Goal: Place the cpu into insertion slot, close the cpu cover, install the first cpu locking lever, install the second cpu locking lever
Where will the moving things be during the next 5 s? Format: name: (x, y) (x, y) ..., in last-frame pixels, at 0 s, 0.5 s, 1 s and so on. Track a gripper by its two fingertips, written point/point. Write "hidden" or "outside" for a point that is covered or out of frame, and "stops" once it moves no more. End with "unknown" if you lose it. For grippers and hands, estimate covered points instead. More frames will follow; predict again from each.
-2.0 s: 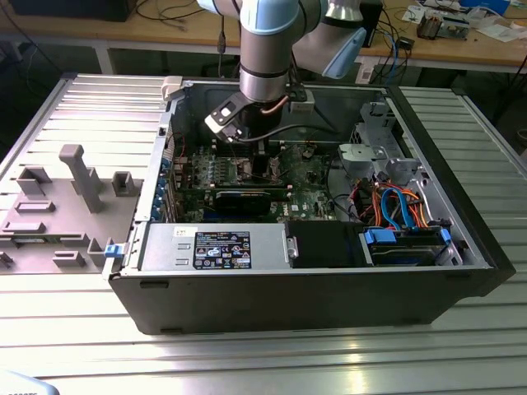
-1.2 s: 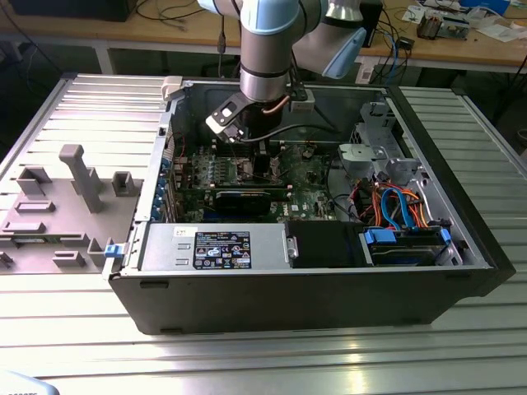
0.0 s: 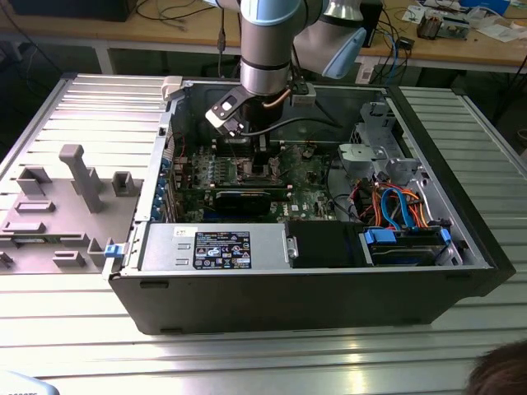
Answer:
gripper: (257, 173)/(255, 160) (256, 168)/(256, 165) (256, 167)/(256, 166) (256, 166)/(256, 166) (256, 166)/(256, 165) stops

